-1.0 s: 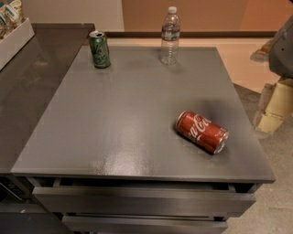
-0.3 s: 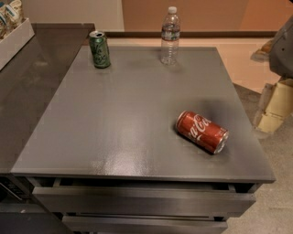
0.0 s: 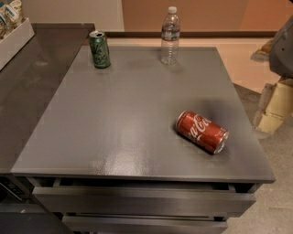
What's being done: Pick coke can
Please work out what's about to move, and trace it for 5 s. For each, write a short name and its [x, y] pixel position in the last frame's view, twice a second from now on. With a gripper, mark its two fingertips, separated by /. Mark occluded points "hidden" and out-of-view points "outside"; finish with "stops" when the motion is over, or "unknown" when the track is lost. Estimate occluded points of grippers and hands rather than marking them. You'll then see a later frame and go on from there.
red Coca-Cola can: [202, 132] [202, 132] [202, 132] [202, 132] [202, 132] [202, 132] [202, 132] [204, 130] [203, 125] [203, 113] [203, 98]
robot gripper: [261, 135]/[254, 58] [254, 137]/[250, 61] [235, 142]/[238, 69] [212, 140]/[226, 81] [199, 140]/[217, 90] [191, 143]/[211, 97] [186, 147]/[208, 104] [191, 142]/[207, 114] [192, 138]/[205, 114] [192, 126]/[205, 101] [192, 112]/[205, 87]

